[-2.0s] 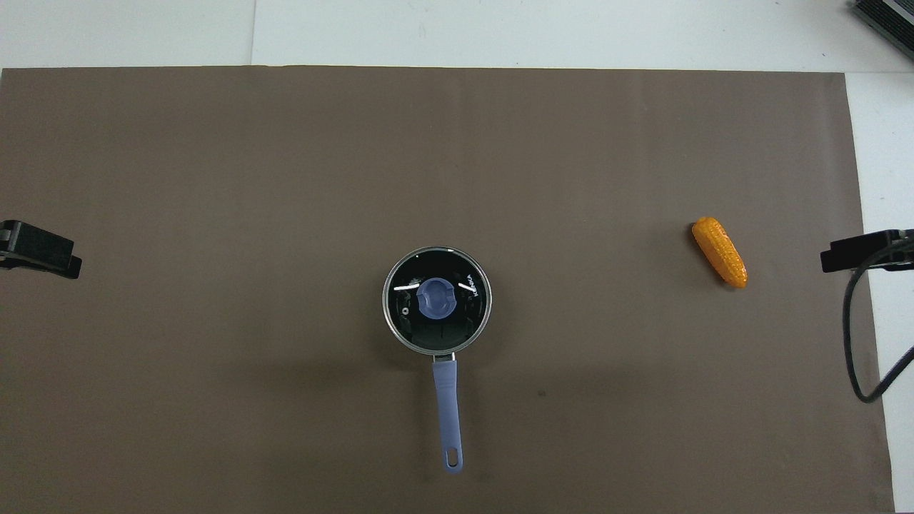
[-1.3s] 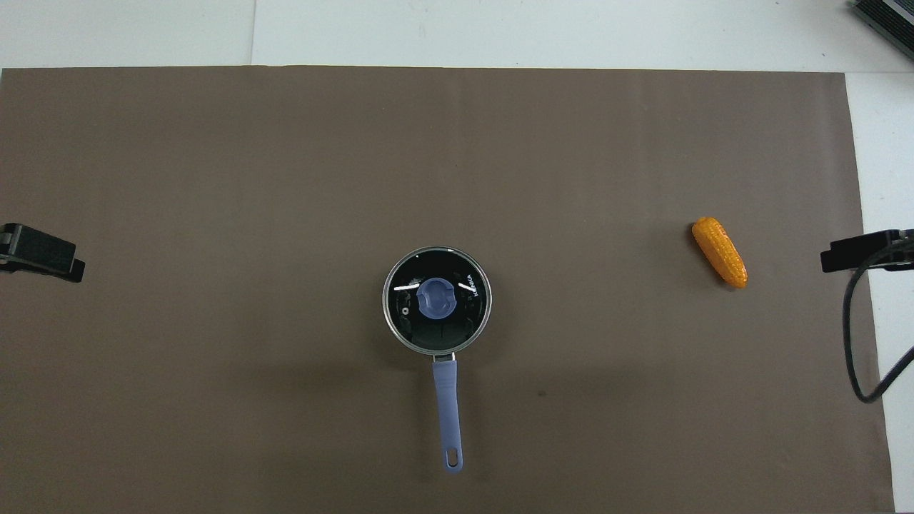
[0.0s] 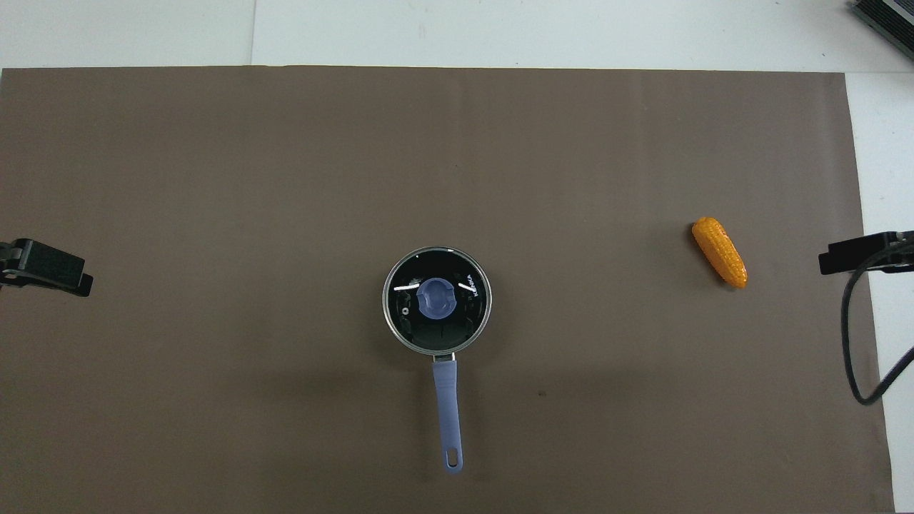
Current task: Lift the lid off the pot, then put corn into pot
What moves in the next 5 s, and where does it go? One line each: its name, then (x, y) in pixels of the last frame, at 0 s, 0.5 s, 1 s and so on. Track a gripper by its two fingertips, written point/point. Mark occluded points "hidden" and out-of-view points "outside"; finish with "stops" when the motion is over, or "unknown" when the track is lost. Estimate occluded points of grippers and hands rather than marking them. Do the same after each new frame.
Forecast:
glass lid with blue knob: (437, 300) (437, 300) (437, 300) (437, 300) (437, 300) (437, 300) (437, 300) (437, 300) (436, 298) (419, 283) (359, 251)
yellow corn cob: (720, 251) (720, 251) (720, 251) (720, 251) (720, 251) (719, 251) (718, 250) (718, 250) (729, 242) (743, 233) (696, 234)
robot's left gripper: (79, 286)/outside (145, 284)/(65, 279) (239, 274)/(164, 272) (330, 274)/(261, 273) (408, 277)/(345, 281) (457, 281)/(399, 290) (463, 291)/(407, 299) (461, 293)/(407, 302) (451, 294)/(418, 301) (442, 283)/(414, 289) (371, 240)/(344, 249)
robot's right gripper: (911, 260)/(828, 264) (857, 241)/(784, 252) (774, 210)/(724, 234) (738, 217)/(703, 251) (731, 222)/(701, 257) (719, 236)/(706, 249) (719, 236)/(706, 249) (719, 236)/(706, 249) (725, 230)/(712, 243) (749, 221)/(731, 231) (710, 221)/(687, 228)

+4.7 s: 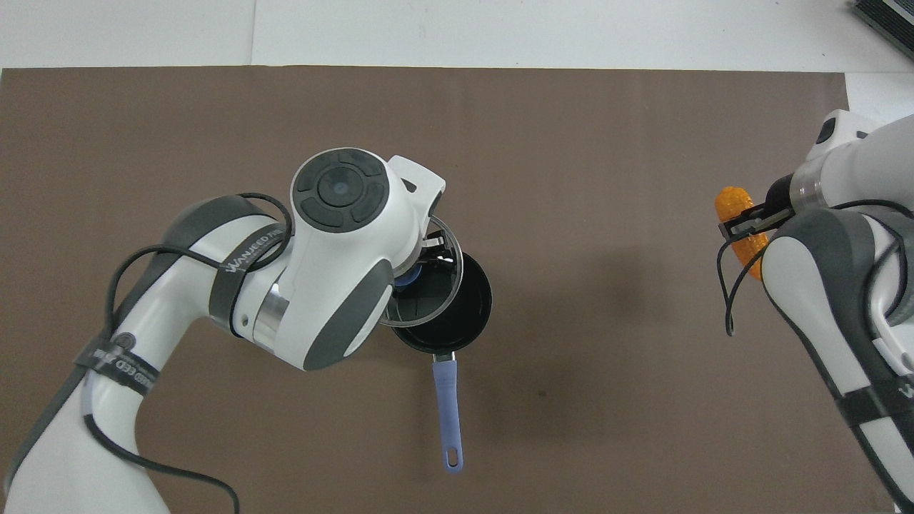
glass lid with blue knob: (406, 270) (317, 236) (239, 231) (187, 226) (166, 221) (171, 238) (175, 246) stops
yellow corn cob: (745, 231) (651, 237) (538, 266) (452, 284) (430, 294) (434, 296) (439, 298) stops
robot's left gripper: (416, 262)/(389, 270) (332, 230)/(304, 238) (248, 228)/(220, 233) (194, 223)/(168, 227) (174, 217)/(149, 219) (173, 230)/(149, 232) (185, 242)/(150, 242) (186, 224)/(134, 227) (206, 215)/(150, 217) (169, 236)/(104, 237) (129, 259)/(55, 259)
robot's right gripper: (746, 220)/(725, 229) (658, 229)/(635, 235) (546, 258)/(523, 261) (462, 277)/(440, 278) (445, 288)/(424, 289) (449, 291)/(429, 292) (462, 291)/(419, 293) (504, 254)/(449, 253) (624, 199)/(561, 193) (771, 199)/(692, 192) (878, 228)/(789, 220)

